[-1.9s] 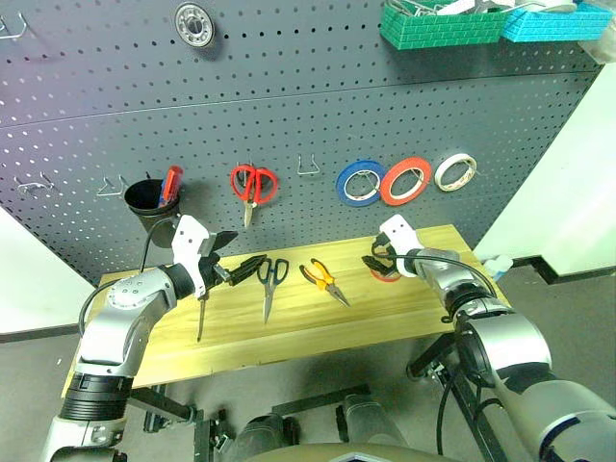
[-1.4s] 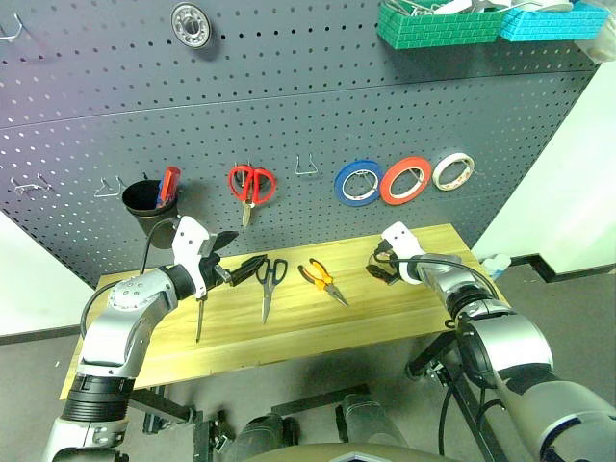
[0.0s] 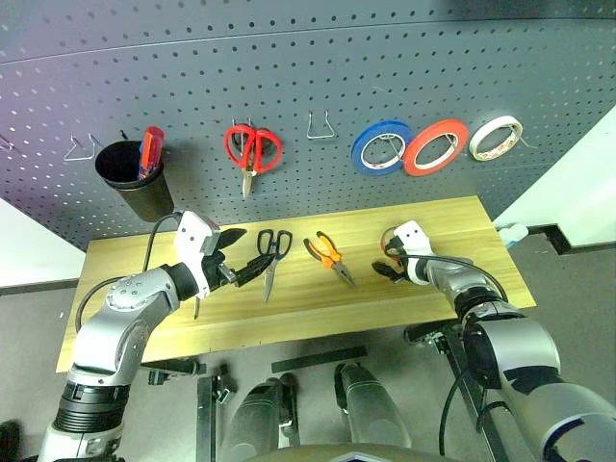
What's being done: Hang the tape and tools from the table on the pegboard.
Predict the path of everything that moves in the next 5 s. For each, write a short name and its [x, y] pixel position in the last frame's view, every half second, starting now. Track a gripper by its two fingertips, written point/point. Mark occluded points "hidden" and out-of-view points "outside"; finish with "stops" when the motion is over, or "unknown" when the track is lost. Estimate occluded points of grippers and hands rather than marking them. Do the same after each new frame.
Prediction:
thin red tape roll: [396, 242] [400, 242] [396, 244] [406, 219] [430, 215] [446, 197] [433, 172] [412, 165] [409, 171] [420, 172] [423, 169]
orange and black pliers: [329, 257] [333, 255] [332, 255] [332, 257] [323, 262] [311, 266] [306, 267] [312, 267] [318, 267] [325, 267] [326, 267]
dark blue scissors: [272, 258] [276, 255] [275, 255] [275, 256] [268, 264] [256, 272] [251, 274] [258, 272] [264, 270] [271, 269] [271, 269]
orange and black screwdriver: [199, 280] [202, 276] [201, 276] [201, 277] [195, 287] [185, 296] [180, 299] [187, 295] [195, 291] [202, 286] [202, 286]
left gripper: [246, 230]/[275, 254] [244, 231]/[272, 256] [243, 231]/[271, 257] [246, 225]/[271, 257] [245, 212]/[270, 245] [247, 204]/[273, 237] [249, 204]/[274, 238] [244, 210]/[271, 243] [239, 214]/[266, 249] [233, 216]/[262, 249] [231, 220]/[260, 252]
right gripper: [372, 264]/[390, 245] [386, 256]/[393, 245] [383, 253]/[389, 248] [392, 224]/[398, 221] [415, 221]/[422, 218] [430, 204]/[438, 201] [416, 180]/[425, 177] [395, 172]/[404, 168] [390, 175]/[399, 171] [380, 185]/[403, 171] [365, 218]/[388, 203]

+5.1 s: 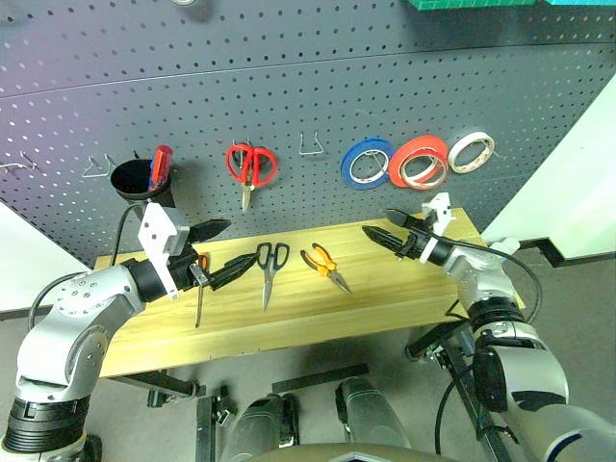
thin red tape roll: [423, 168] [434, 167] [451, 167] [459, 168] [459, 168] [460, 167] [461, 167] [461, 167] [467, 166] stops
orange and black pliers: [325, 267] [331, 264] [340, 264] [343, 265] [343, 264] [342, 263] [342, 262] [342, 261] [347, 255] [350, 247] [351, 241]
dark blue scissors: [270, 269] [274, 265] [282, 260] stops
orange and black screwdriver: [201, 286] [204, 280] [211, 273] stops
left gripper: [231, 221]/[260, 253] [220, 229]/[251, 260] [216, 230]/[247, 260] [218, 229]/[250, 259] [219, 233]/[251, 263] [219, 234]/[252, 264] [219, 235]/[251, 266] [217, 237]/[249, 267] [217, 233]/[249, 263] [213, 225]/[246, 254] [210, 218]/[242, 246]
right gripper: [362, 226]/[384, 211] [327, 244]/[348, 227] [314, 244]/[332, 228] [319, 263]/[328, 237] [328, 268]/[333, 241] [330, 269]/[334, 243] [331, 269]/[334, 245] [336, 267]/[341, 253] [342, 264]/[350, 252] [344, 258]/[357, 245] [346, 253]/[362, 240]

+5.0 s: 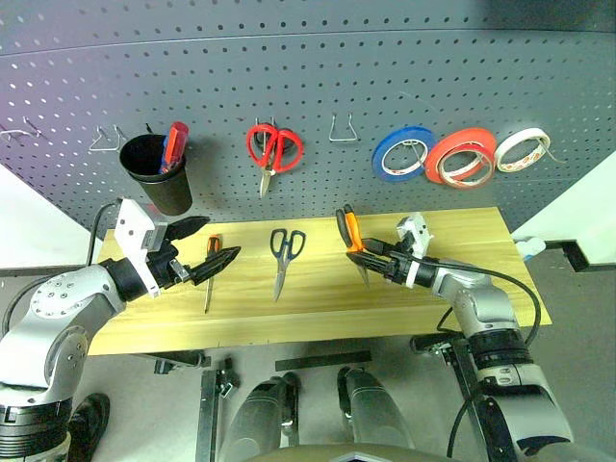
thin red tape roll: [467, 166] [453, 164] [444, 167] [437, 166] [433, 166] [431, 166] [432, 166] [435, 167] [438, 167] [442, 168] [447, 170]
orange and black pliers: [351, 241] [347, 190] [333, 126] [322, 89] [333, 65] [328, 71] [327, 77] [321, 80] [322, 83] [326, 96] [332, 108]
dark blue scissors: [284, 257] [279, 259] [276, 263] [273, 264] [271, 264] [271, 264] [272, 264] [273, 264] [274, 263] stops
orange and black screwdriver: [212, 269] [207, 273] [204, 277] [201, 279] [200, 279] [200, 279] [201, 279] [203, 278] [204, 277] [207, 275] [209, 274]
left gripper: [210, 218]/[242, 246] [208, 220]/[239, 249] [206, 218]/[237, 247] [205, 217]/[236, 245] [205, 217]/[236, 244] [206, 218]/[237, 246] [206, 222]/[237, 250] [203, 224]/[235, 253] [200, 228]/[232, 257] [196, 232]/[229, 262] [194, 231]/[228, 261]
right gripper: [346, 253]/[362, 240] [338, 206]/[356, 195] [321, 147]/[342, 137] [307, 110]/[331, 99] [314, 82]/[340, 83] [309, 84]/[339, 80] [308, 89]/[338, 84] [302, 92]/[333, 86] [305, 96]/[335, 90] [311, 109]/[341, 102] [319, 119]/[346, 112]

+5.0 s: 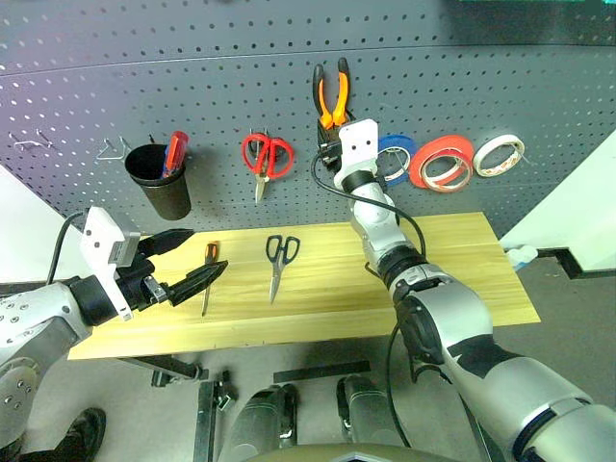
orange and black pliers: [332, 108] [333, 124] [335, 126] [335, 124] [336, 124] [334, 123] [333, 123] [335, 121] [334, 115] [335, 111] [333, 110]
left gripper: [194, 231]/[228, 261] [195, 230]/[228, 261] [195, 228]/[228, 259] [194, 226]/[228, 256] [199, 224]/[233, 254] [207, 221]/[237, 248] [221, 225]/[252, 246] [237, 240]/[276, 246] [251, 246]/[288, 254] [253, 247]/[289, 256] [257, 255]/[288, 262]
right gripper: [319, 119]/[346, 112] [306, 133]/[355, 119] [309, 122]/[358, 108] [313, 109]/[359, 94] [343, 115]/[391, 103] [377, 158]/[414, 137] [389, 228]/[398, 195] [378, 263]/[379, 223] [375, 268]/[376, 228] [374, 265]/[377, 226] [375, 261]/[380, 221]

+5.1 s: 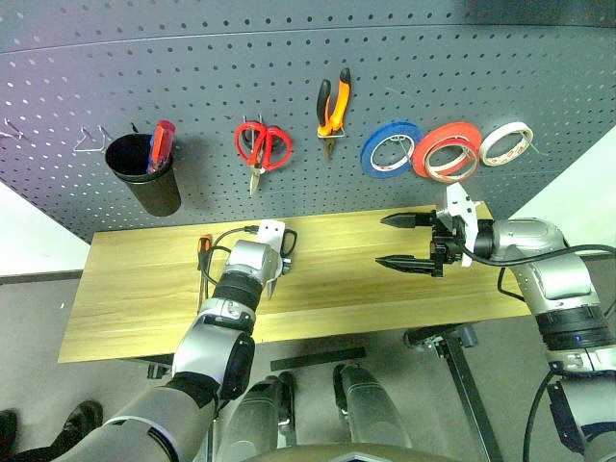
dark blue scissors: [276, 257] [275, 257] [274, 256] [273, 249] [273, 245] [268, 236] [261, 221] [256, 204] [256, 191] [256, 180] [256, 171]
left gripper: [258, 257]/[288, 264] [270, 266]/[276, 268] [268, 266]/[274, 268] [260, 262]/[267, 266] [258, 259]/[264, 263] [252, 247]/[260, 251] [245, 230]/[254, 234] [239, 212]/[250, 218] [237, 200]/[250, 206] [237, 192]/[250, 198] [237, 185]/[249, 191]
right gripper: [375, 260]/[380, 220] [377, 255]/[383, 216] [375, 253]/[381, 215] [377, 254]/[382, 215] [385, 256]/[384, 215] [397, 247]/[393, 206] [403, 239]/[399, 199] [409, 232]/[404, 195] [418, 227]/[412, 192] [422, 228]/[414, 192] [422, 232]/[412, 194]

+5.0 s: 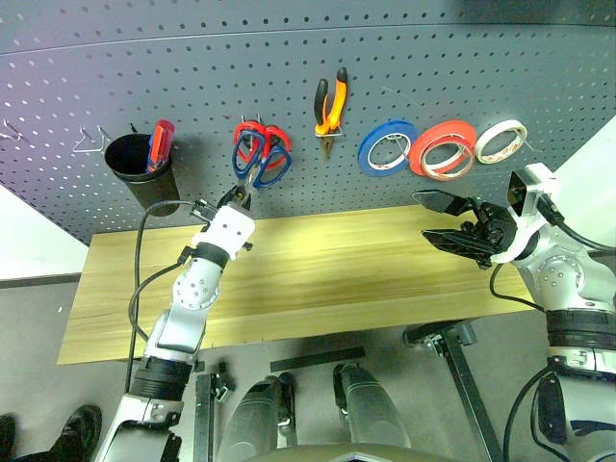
thin red tape roll: [448, 159] [446, 158] [446, 158] [446, 158] [448, 158] [454, 151] [460, 143] [459, 143] [456, 147] [445, 157] [436, 166]
orange and black pliers: [329, 110] [327, 110] [327, 110] [328, 110] [329, 110] [332, 100] [334, 89] [333, 89] [333, 96] [327, 112] [322, 124]
dark blue scissors: [256, 171] [265, 161] [261, 163] [260, 163] [257, 163] [258, 154] [260, 146] [262, 146] [263, 152] [262, 163] [262, 172]
orange and black screwdriver: hidden hidden hidden hidden [201, 270] [200, 267] [200, 266] [208, 283] [213, 263] [219, 197] [223, 144]
left gripper: [237, 185]/[249, 191] [238, 177]/[273, 198] [220, 223]/[258, 242] [186, 239]/[227, 247] [163, 249]/[205, 250] [170, 246]/[209, 248] [180, 247]/[213, 249] [199, 263]/[217, 264] [209, 242]/[222, 245] [214, 178]/[230, 184] [218, 127]/[237, 136]
right gripper: [422, 232]/[412, 194] [420, 230]/[412, 193] [416, 238]/[407, 199] [407, 249]/[396, 207] [399, 257]/[388, 215] [401, 260]/[390, 219] [404, 263]/[392, 223] [405, 257]/[396, 217] [403, 248]/[397, 209] [401, 241]/[397, 203] [399, 235]/[398, 197]

